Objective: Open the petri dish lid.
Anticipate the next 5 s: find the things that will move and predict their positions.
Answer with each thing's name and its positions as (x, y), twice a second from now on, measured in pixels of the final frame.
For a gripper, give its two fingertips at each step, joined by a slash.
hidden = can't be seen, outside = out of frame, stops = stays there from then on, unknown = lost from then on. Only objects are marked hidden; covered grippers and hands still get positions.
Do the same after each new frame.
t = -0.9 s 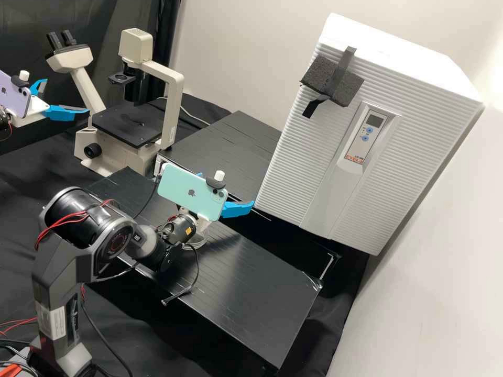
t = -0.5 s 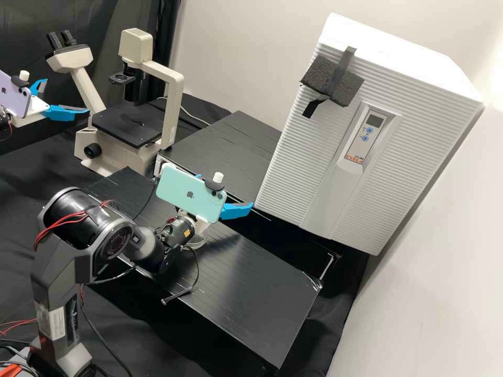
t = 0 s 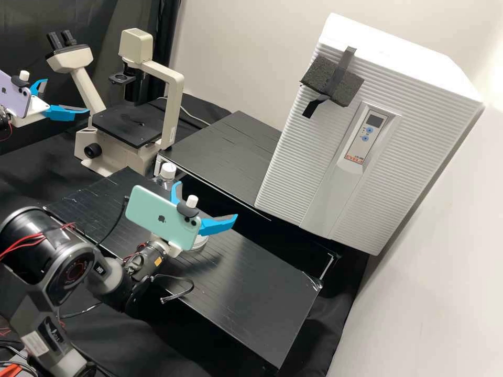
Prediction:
clear petri dish lid: (188, 232) (188, 232) (188, 232) (188, 232) (188, 232) (188, 232) (188, 232) (188, 231) (188, 230) (192, 230) (209, 240)
robot's right gripper: (234, 220)/(178, 187) (228, 238)/(170, 205) (224, 240)/(166, 208) (224, 241)/(166, 210) (221, 239)/(162, 209) (220, 240)/(161, 210) (216, 236)/(169, 211) (216, 237)/(169, 212) (216, 237)/(169, 212) (220, 237)/(173, 209) (237, 256)/(195, 220)

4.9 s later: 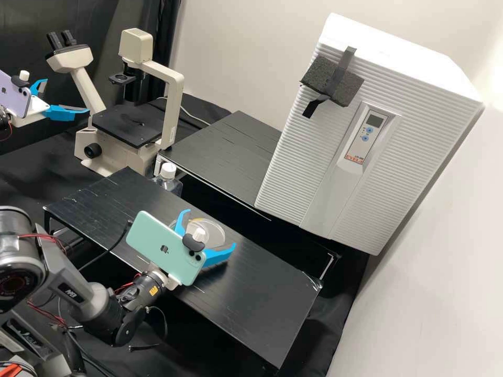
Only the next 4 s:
clear petri dish lid: (204, 235) (233, 258) (237, 264) (242, 270) (242, 268) (241, 267) (240, 270) (238, 276) (238, 276)
robot's right gripper: (231, 248)/(187, 215) (254, 284)/(219, 240) (258, 288)/(221, 246) (265, 292)/(229, 246) (265, 284)/(228, 241) (265, 284)/(227, 242) (263, 287)/(225, 247) (265, 298)/(218, 247) (265, 300)/(219, 248)

